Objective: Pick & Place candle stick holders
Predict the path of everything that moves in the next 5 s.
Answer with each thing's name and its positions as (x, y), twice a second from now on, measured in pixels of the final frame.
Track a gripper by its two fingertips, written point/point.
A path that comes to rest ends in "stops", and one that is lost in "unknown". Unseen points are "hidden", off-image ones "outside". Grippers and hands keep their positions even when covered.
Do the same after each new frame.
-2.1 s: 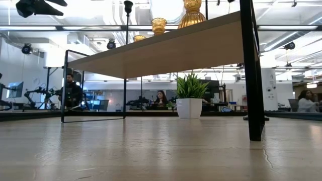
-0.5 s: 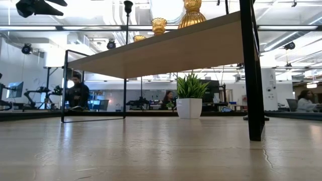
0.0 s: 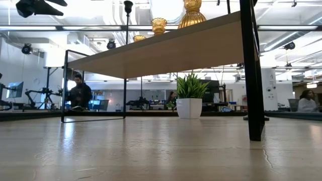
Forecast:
right gripper: outside outside outside outside outside outside (271, 20)/(273, 32) (261, 50)/(267, 59) (257, 73)/(267, 76) (254, 81)/(262, 83) (250, 86)/(255, 87)

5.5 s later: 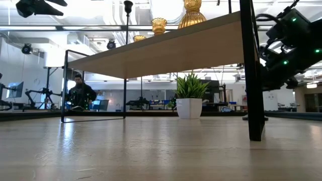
black candlestick holder: (254, 93) (244, 67) (242, 16) (240, 1) (229, 0) (216, 4) (208, 11) (204, 16) hidden hidden hidden
right gripper: (246, 90)/(249, 92) (238, 65)/(241, 67) (235, 4)/(238, 5) outside outside outside (203, 7)/(206, 8) (199, 11)/(202, 13) (193, 16)/(197, 18) (191, 20)/(195, 21) (190, 24)/(195, 25)

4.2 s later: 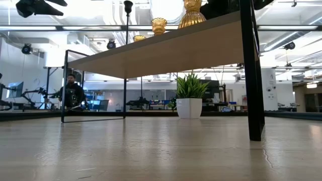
right gripper: (192, 18)/(195, 20) (191, 22)/(195, 23) (190, 24)/(196, 25) (189, 23)/(200, 24) (189, 22)/(204, 23) outside outside outside (257, 20)/(262, 21) (247, 41)/(252, 43) (248, 52)/(253, 53)

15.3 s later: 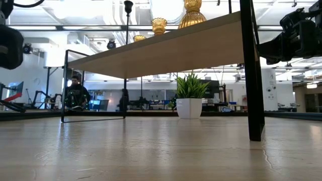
black candlestick holder: hidden hidden hidden (74, 8) (103, 22) (103, 28) (104, 31) stops
left gripper: outside outside outside outside (107, 9)/(111, 11) (107, 22)/(111, 24) (108, 26)/(112, 28) (109, 30)/(112, 32) (108, 31)/(112, 33) (108, 32)/(111, 34) (102, 35)/(105, 40)

